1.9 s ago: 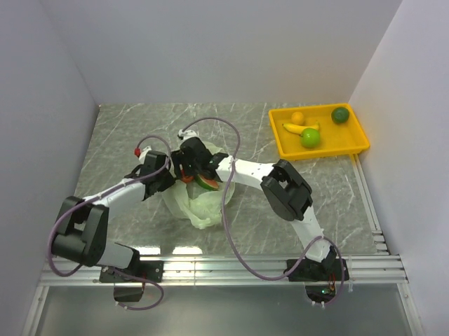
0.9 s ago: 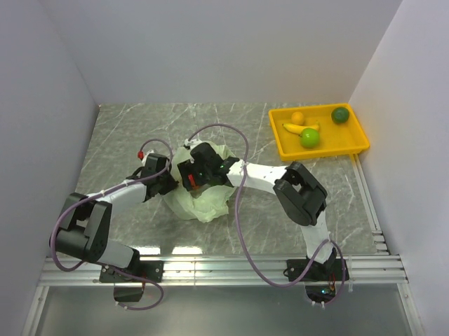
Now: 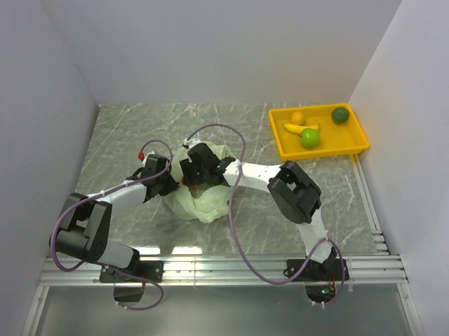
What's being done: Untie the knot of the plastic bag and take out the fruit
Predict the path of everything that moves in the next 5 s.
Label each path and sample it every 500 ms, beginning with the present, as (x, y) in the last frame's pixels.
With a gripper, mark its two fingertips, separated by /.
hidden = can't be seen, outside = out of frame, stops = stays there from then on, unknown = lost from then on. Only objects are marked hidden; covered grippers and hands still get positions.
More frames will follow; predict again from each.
pale green plastic bag: (201, 183) (201, 181) (203, 180) (205, 178) (207, 179) (208, 180) (208, 177) stops
red apple: (190, 181) (219, 142) (273, 128) hidden hidden (287, 141) stops
watermelon slice: (210, 178) (210, 177) (211, 176) (212, 174) (215, 174) (218, 176) (218, 174) (217, 172) (215, 173) (217, 160) (249, 134)
robot's left gripper: (177, 186)/(178, 186) (176, 185)/(176, 185) (177, 182)/(178, 182) (180, 176)/(181, 176) (185, 173)/(186, 172) (186, 175)/(187, 175) stops
robot's right gripper: (186, 181)/(196, 177) (191, 161)/(204, 154) (293, 121)/(306, 125) (290, 123)/(309, 130) (205, 156)/(214, 151) (202, 179)/(211, 173) (203, 170)/(219, 163) (202, 172)/(215, 165) (203, 179)/(216, 172) (199, 171)/(212, 164) (233, 122)/(249, 120)

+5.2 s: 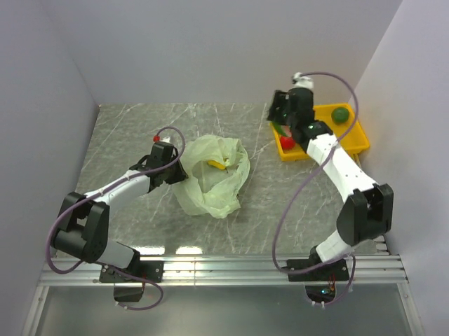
pale green plastic bag: (210, 176) (212, 175) (212, 175) (212, 174) (213, 174) (220, 170) (225, 169) (222, 171) (221, 172) (226, 177) (227, 187)
watermelon slice: (283, 126) (326, 130) (332, 136) stops
yellow pear: (217, 162) (217, 162) (217, 162) hidden hidden (207, 154) (210, 152) (213, 156) (214, 157) (215, 170) (227, 187)
robot's left gripper: (186, 177)/(187, 176) (188, 175)/(189, 174) (189, 175)/(190, 175) (190, 170)/(191, 170) (193, 167)/(194, 166) (198, 172)/(199, 171) (202, 181)/(204, 181) (187, 160)/(207, 157) (195, 147)/(213, 147) (210, 152)/(210, 152) (200, 173)/(200, 173)
robot's right gripper: (270, 110)/(286, 113) (323, 115)/(335, 124) (308, 110)/(327, 119) (211, 152)/(220, 149) (206, 169)/(216, 167) (202, 156)/(221, 155) (205, 149)/(223, 150) (212, 156)/(231, 155) (214, 159)/(233, 159) (223, 172)/(242, 171) (219, 175)/(237, 172)

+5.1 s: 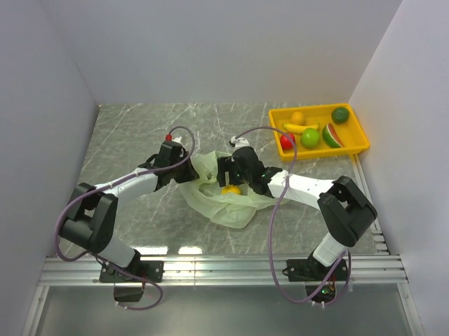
pale green plastic bag: (227, 190) (229, 199) (229, 204) (226, 199) (219, 190) (205, 188) (188, 172) (174, 154) stops
yellow pear: (231, 191) (233, 197) (233, 203) (235, 203) hidden (316, 121) (323, 118) stops
robot's left gripper: (198, 176)/(198, 176) (199, 186)/(199, 186) (199, 191)/(199, 191) (195, 185)/(195, 185) (189, 168)/(189, 168) (179, 166)/(179, 166) (155, 152)/(156, 152) (125, 138)/(146, 124) (95, 111)/(126, 101) (73, 168)/(103, 155) (86, 169)/(112, 155)
robot's right gripper: (217, 178)/(235, 174) (217, 194)/(236, 188) (220, 208)/(237, 203) (215, 173)/(233, 168) (292, 121)/(309, 128) (320, 111)/(337, 124) (327, 95)/(348, 109) (349, 100)/(374, 114) (370, 132)/(401, 145) (353, 153)/(382, 162) (344, 162)/(372, 170)

